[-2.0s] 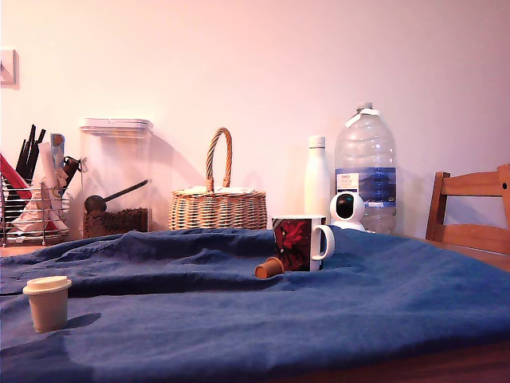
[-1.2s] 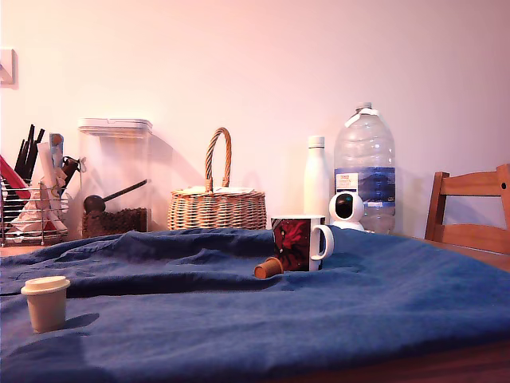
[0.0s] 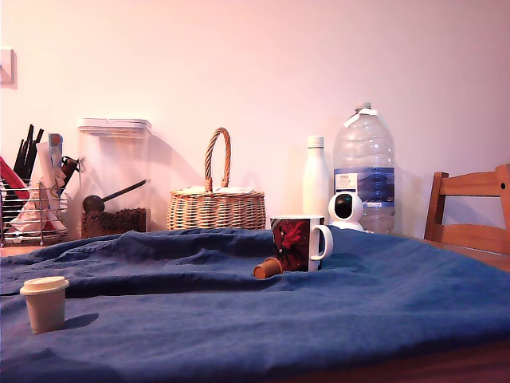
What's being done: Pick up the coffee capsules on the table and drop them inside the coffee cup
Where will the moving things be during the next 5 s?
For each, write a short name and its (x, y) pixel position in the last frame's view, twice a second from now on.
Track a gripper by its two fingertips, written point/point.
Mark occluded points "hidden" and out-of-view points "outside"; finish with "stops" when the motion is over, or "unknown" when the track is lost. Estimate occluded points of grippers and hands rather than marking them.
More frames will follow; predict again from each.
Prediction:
cream coffee capsule: (45, 304) (45, 304) (45, 304) (45, 304) (45, 304) (45, 304) (45, 304) (45, 304) (43, 302) (57, 281) (86, 204)
gripper: outside outside outside outside/(16, 235) outside/(39, 260) outside/(47, 280) (14, 308)/(61, 298) (29, 313)/(76, 306) (41, 311)/(62, 308) (54, 305)/(72, 301) (91, 214)/(106, 209)

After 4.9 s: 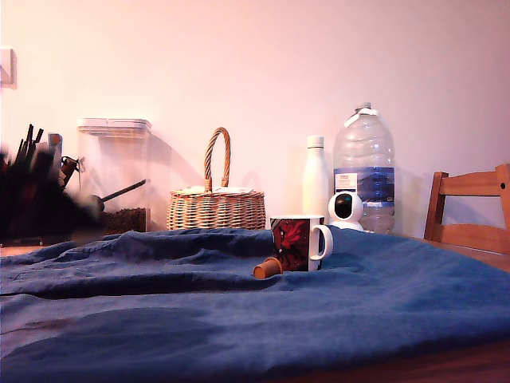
cream coffee capsule: (82, 219) (104, 144) (112, 146) (139, 150) (181, 175) (209, 184) (227, 182) (246, 180) (260, 177) (272, 175) (282, 196)
gripper: (85, 236)/(100, 231) (110, 156)/(124, 150) (112, 158)/(126, 152) (145, 161)/(159, 155) (186, 187)/(199, 183) (212, 194)/(224, 191) (230, 193)/(243, 190) (250, 190)/(262, 187) (266, 196)/(278, 193) (279, 189)/(291, 186) (285, 219)/(297, 216)

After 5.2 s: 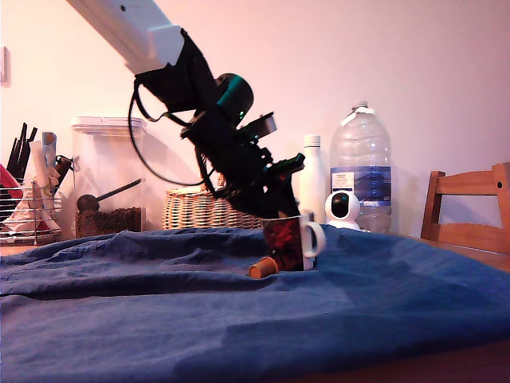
gripper: (288, 223)/(300, 219) (288, 216)/(300, 214) (287, 216)/(302, 213) (284, 218)/(306, 213) (291, 189)/(292, 189) (290, 171)/(290, 170) (292, 166)/(292, 166) (262, 163)/(262, 163) (235, 205)/(235, 205) (232, 204)/(236, 203) (219, 201)/(249, 196)

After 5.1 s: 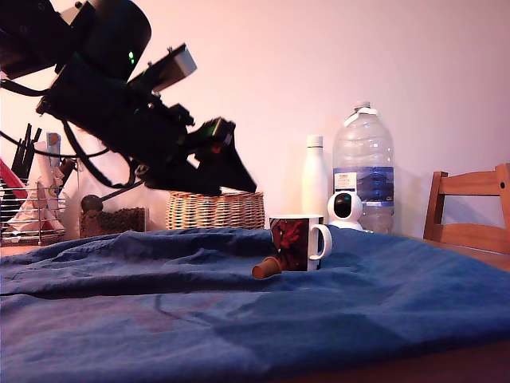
orange coffee capsule: (268, 268) (268, 268) (268, 268) (268, 268) (267, 268) (266, 267) (280, 251) (292, 203) (285, 161) (285, 157) (289, 169)
gripper: (221, 192)/(254, 188) (229, 214)/(262, 212) (232, 240)/(265, 238) (246, 242)/(279, 241) (247, 269)/(280, 268) (252, 274)/(266, 274) (273, 261)/(284, 260) (287, 206)/(296, 205) (279, 166)/(289, 165) (279, 164)/(290, 162) (287, 157)/(297, 154)

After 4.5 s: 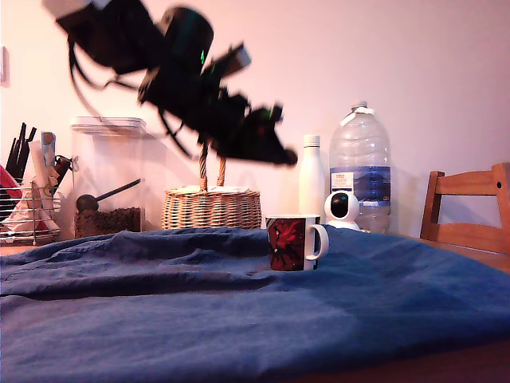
orange coffee capsule: (285, 157) (289, 169) (293, 181) (289, 205) hidden hidden hidden hidden hidden hidden hidden
gripper: (279, 164)/(290, 162) (287, 157)/(297, 154) (289, 186)/(299, 184) (282, 211)/(292, 209) (278, 212)/(295, 208) (277, 211)/(295, 208) (279, 165)/(279, 164) (256, 132)/(256, 132) (201, 146)/(201, 146) (126, 180)/(126, 180) (49, 198)/(50, 198)

